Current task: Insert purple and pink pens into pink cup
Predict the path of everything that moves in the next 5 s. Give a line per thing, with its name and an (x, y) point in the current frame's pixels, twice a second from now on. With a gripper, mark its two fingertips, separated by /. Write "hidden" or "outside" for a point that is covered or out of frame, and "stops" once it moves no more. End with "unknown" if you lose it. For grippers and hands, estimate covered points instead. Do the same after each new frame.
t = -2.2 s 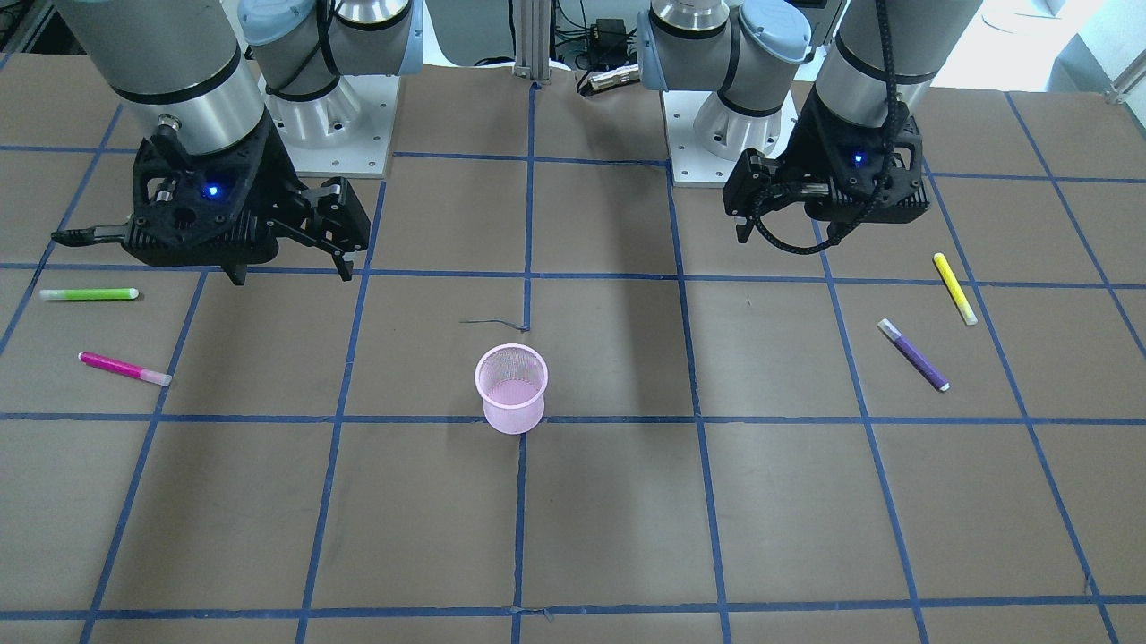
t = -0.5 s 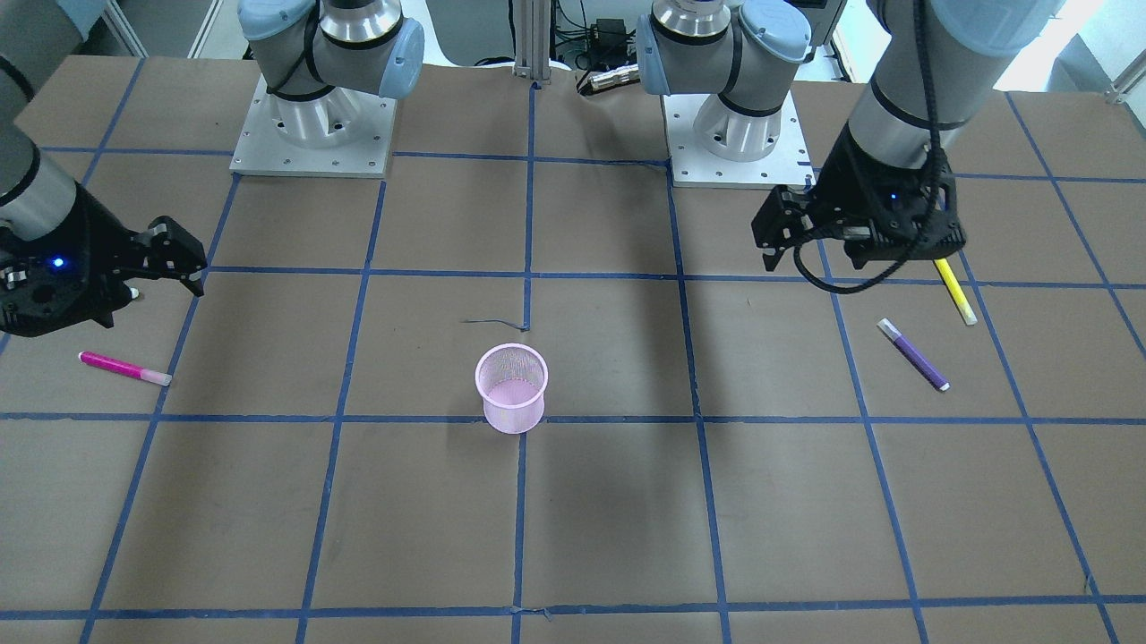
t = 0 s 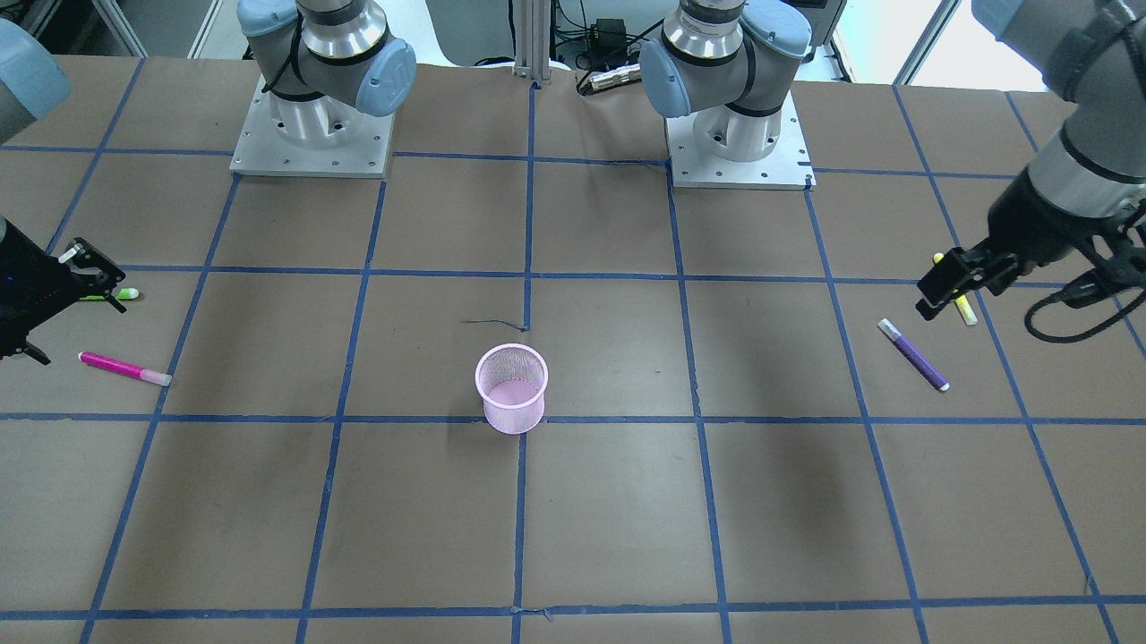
pink pen: (124, 368) (124, 368) (124, 368) (123, 369) (121, 370) (118, 372) (146, 378) (199, 386) (378, 375) (457, 367) (479, 371)
purple pen: (913, 354) (913, 354) (913, 354) (913, 354) (913, 354) (913, 354) (913, 354) (913, 354) (916, 356) (945, 365) (954, 368)
robot's left gripper: (977, 294)/(914, 315) (1023, 312)/(975, 343) (1010, 328)/(971, 359) (989, 343)/(950, 372) (967, 357)/(929, 386) (957, 365)/(922, 391) (950, 371)/(920, 393) (941, 377)/(924, 389) (939, 380)/(932, 385) (975, 393)/(968, 398) (983, 396)/(975, 402)
robot's right gripper: (122, 312)/(50, 357) (97, 328)/(49, 386) (94, 338)/(60, 396) (102, 345)/(73, 394) (105, 357)/(88, 386) (95, 365)/(89, 376) (95, 377)/(88, 388) (188, 375)/(181, 387) (338, 363)/(332, 376) (416, 350)/(414, 362) (441, 353)/(440, 365)

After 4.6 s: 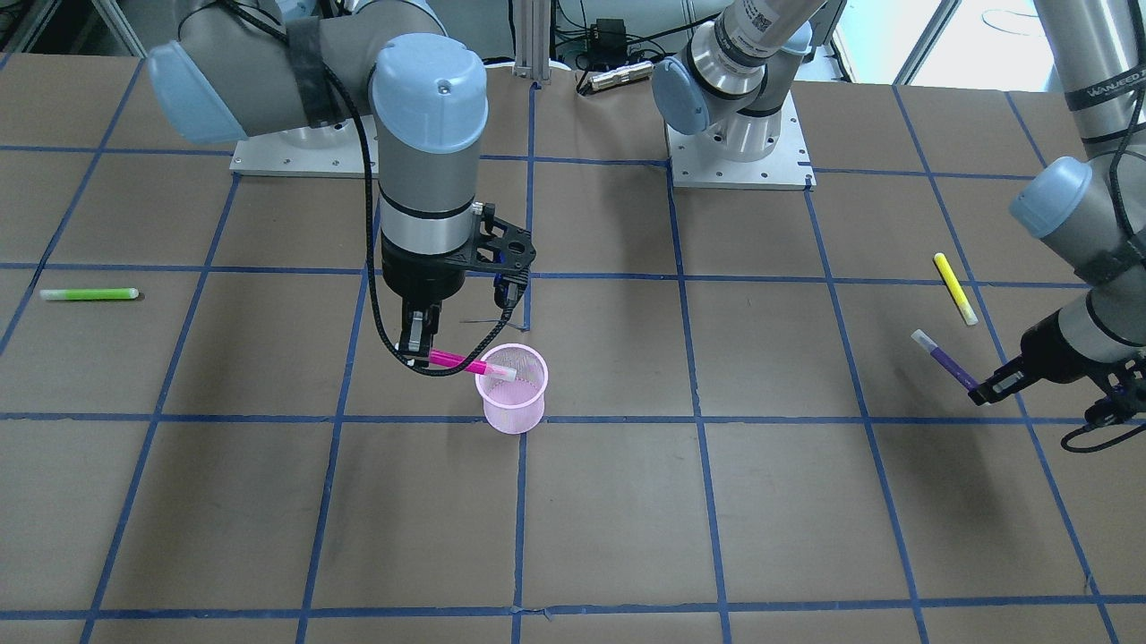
pink pen: (469, 365) (482, 372) (494, 379) (503, 386) stops
purple pen: (951, 367) (955, 368) (959, 369) (962, 371) (951, 377) (892, 398) (761, 399) (647, 390) (597, 385) (547, 379) (534, 375)
robot's left gripper: (979, 395)/(971, 400) (984, 396)/(976, 402) (990, 396)/(982, 401) (990, 399)/(982, 404) (993, 407)/(983, 411) (949, 433)/(938, 438) (795, 432)/(784, 439) (657, 404)/(645, 411) (600, 380)/(589, 387) (574, 395)/(563, 402) (563, 393)/(553, 400)
robot's right gripper: (421, 350)/(419, 362) (446, 355)/(445, 367) (462, 366)/(462, 377) (477, 358)/(478, 387) (451, 352)/(448, 389) (316, 319)/(290, 358) (284, 272)/(236, 302) (310, 266)/(251, 277) (332, 259)/(271, 263) (328, 260)/(233, 261) (324, 261)/(228, 261)

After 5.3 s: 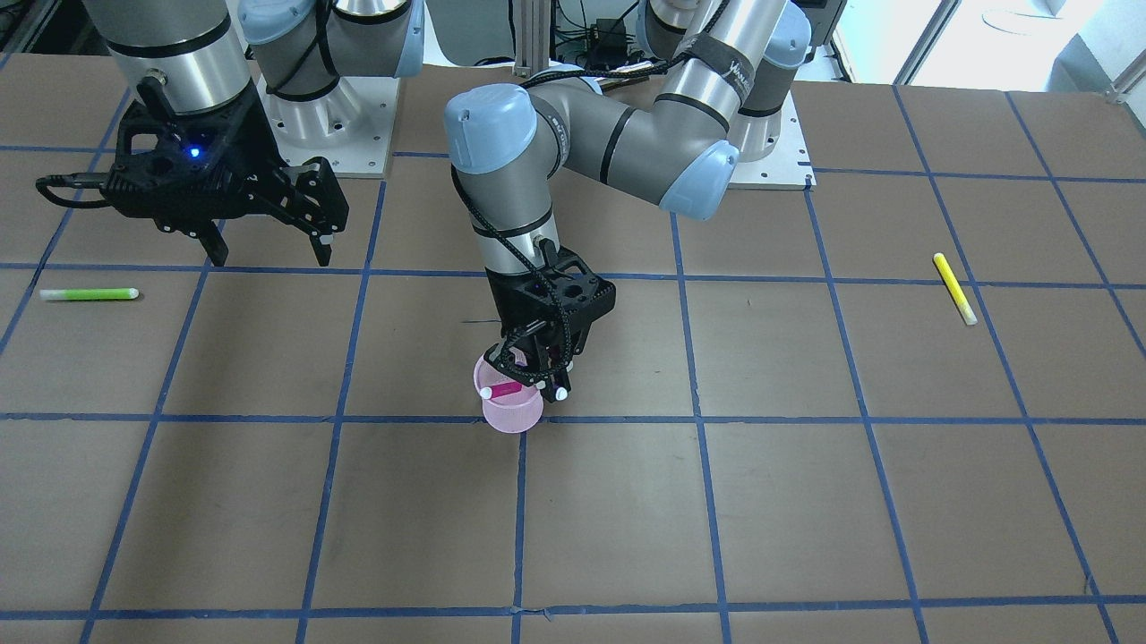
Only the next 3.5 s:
purple pen: (532, 374) (524, 377) (516, 380) stops
robot's left gripper: (555, 387)/(544, 394) (553, 375)/(527, 392) (571, 361)/(509, 396) (643, 390)/(573, 419) (723, 356)/(646, 374) (779, 302)/(698, 313) (840, 270)/(757, 270) (840, 250)/(757, 247)

